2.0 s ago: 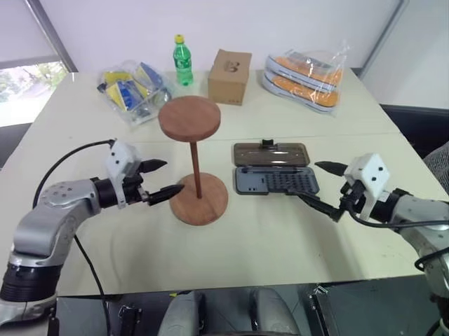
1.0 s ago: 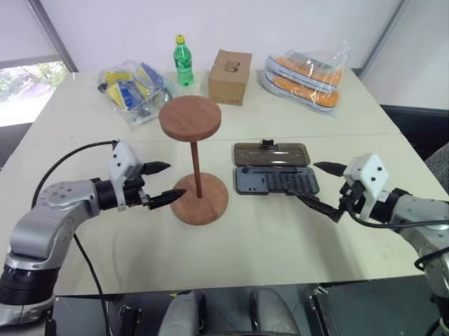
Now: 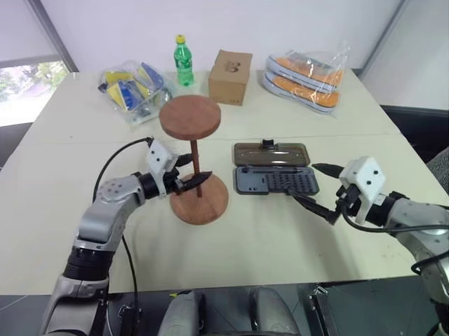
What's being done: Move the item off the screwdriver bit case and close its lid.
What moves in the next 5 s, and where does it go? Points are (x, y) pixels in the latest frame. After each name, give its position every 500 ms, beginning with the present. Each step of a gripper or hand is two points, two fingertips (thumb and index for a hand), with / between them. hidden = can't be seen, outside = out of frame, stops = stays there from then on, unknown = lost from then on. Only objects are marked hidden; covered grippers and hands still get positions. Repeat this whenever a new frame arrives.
wooden stand with round top and base: (194, 160) (180, 142) (77, 121) (37, 134) (38, 131) (35, 134) stops
gray screwdriver bit case with tinted lid: (274, 169) (274, 169) (274, 169) (274, 169) (274, 169) (274, 169) (274, 169) (274, 169) (274, 169) (274, 169) (282, 182)
left gripper: (198, 155)/(213, 172) (191, 149)/(197, 155) (86, 130)/(92, 130) (41, 140)/(48, 139) (35, 142)/(54, 137) (9, 169)/(73, 154) (80, 179)/(130, 176) (163, 157)/(188, 172) (165, 152)/(188, 167) (167, 146)/(189, 163) (164, 140)/(188, 156)
right gripper: (311, 165)/(289, 193) (307, 166)/(287, 196) (290, 164)/(269, 193) (282, 165)/(260, 193) (284, 169)/(262, 197) (288, 169)/(265, 197) (298, 155)/(275, 181) (309, 135)/(289, 158) (306, 137)/(292, 158) (302, 140)/(295, 158) (300, 154)/(297, 160)

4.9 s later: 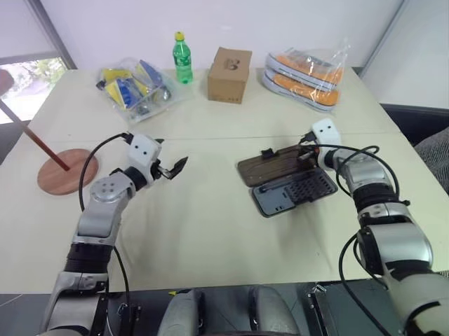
gray screwdriver bit case with tinted lid: (286, 180) (268, 188) (253, 213) (257, 204) stops
left gripper: (164, 140)/(188, 156) (161, 139)/(186, 155) (166, 141)/(189, 157) (168, 140)/(191, 156) (168, 140)/(192, 156) (172, 149)/(194, 168) (199, 163)/(211, 175) (225, 177)/(229, 181) (229, 200)/(230, 203) (224, 220)/(226, 223) (227, 220)/(229, 223)
right gripper: (300, 152)/(297, 158) (298, 163)/(295, 166) (288, 181)/(285, 184) (292, 176)/(289, 178) (295, 175)/(290, 178) (300, 143)/(281, 169) (299, 141)/(279, 164) (298, 138)/(278, 159) (299, 142)/(279, 165) (301, 141)/(282, 166) (297, 148)/(280, 176)

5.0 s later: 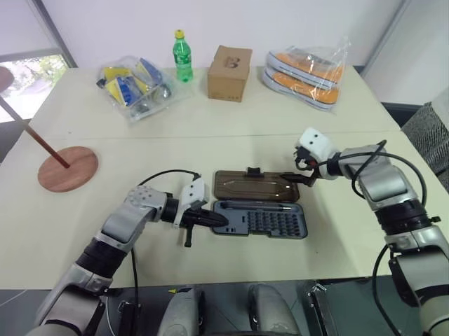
gray screwdriver bit case with tinted lid: (257, 204) (257, 202) (256, 200) (255, 201) (254, 201) (253, 202) (251, 202) (251, 202) (251, 202) (246, 199) (241, 194)
left gripper: (227, 220)/(229, 223) (227, 220)/(229, 223) (227, 220)/(229, 223) (227, 218)/(229, 221) (227, 216)/(229, 219) (229, 215)/(230, 218) (228, 211)/(229, 214) (228, 210)/(229, 213) (227, 209)/(228, 212) (224, 208)/(226, 210) (223, 207)/(224, 209)
right gripper: (297, 148)/(280, 176) (286, 165)/(283, 173) (285, 167)/(284, 170) (288, 168)/(288, 170) (290, 166)/(289, 169) (279, 165)/(278, 168) (278, 146)/(275, 152) (268, 147)/(261, 168) (267, 157)/(261, 173) (268, 167)/(266, 173) (267, 164)/(266, 167)

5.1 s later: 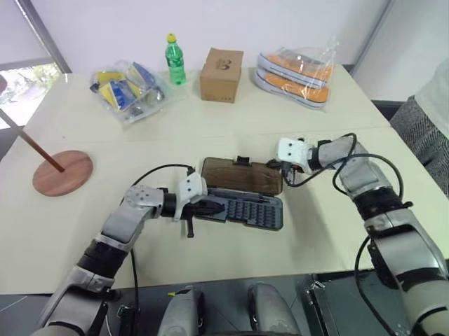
gray screwdriver bit case with tinted lid: (241, 194) (234, 188) (233, 187) (233, 187) (233, 186) (233, 187) (234, 189) (235, 190) (236, 197) (237, 203) (237, 204)
left gripper: (223, 207)/(224, 209) (222, 203)/(224, 206) (214, 175)/(216, 178) (205, 141)/(207, 143) (192, 137)/(194, 140) (200, 166)/(202, 168) (204, 165)/(206, 167) (203, 166)/(205, 168) (199, 173)/(201, 175) (195, 180)/(196, 182) (203, 160)/(205, 162)
right gripper: (267, 163)/(266, 166) (259, 152)/(258, 155) (259, 152)/(258, 155) (260, 153)/(259, 156) (260, 153)/(260, 156) (260, 154)/(259, 156) (260, 153)/(259, 162) (266, 147)/(259, 180) (279, 149)/(267, 182) (291, 151)/(275, 184) (271, 166)/(266, 175)
human hand: outside outside outside outside (399, 111)/(393, 115) outside outside outside outside (415, 111)/(409, 109) outside

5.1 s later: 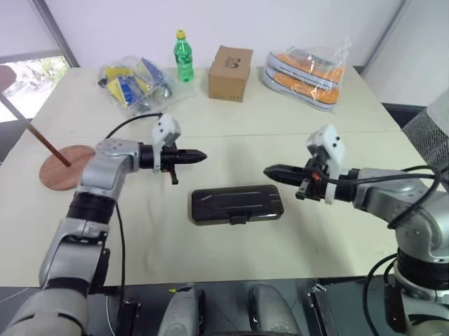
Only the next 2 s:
left gripper: (206, 155)/(207, 157) (218, 164)/(219, 167) (231, 171)/(232, 174) (238, 175)/(239, 177) (236, 184)/(236, 187)
right gripper: (265, 169)/(263, 172) (246, 223)/(244, 226) (231, 224)/(229, 226) stops

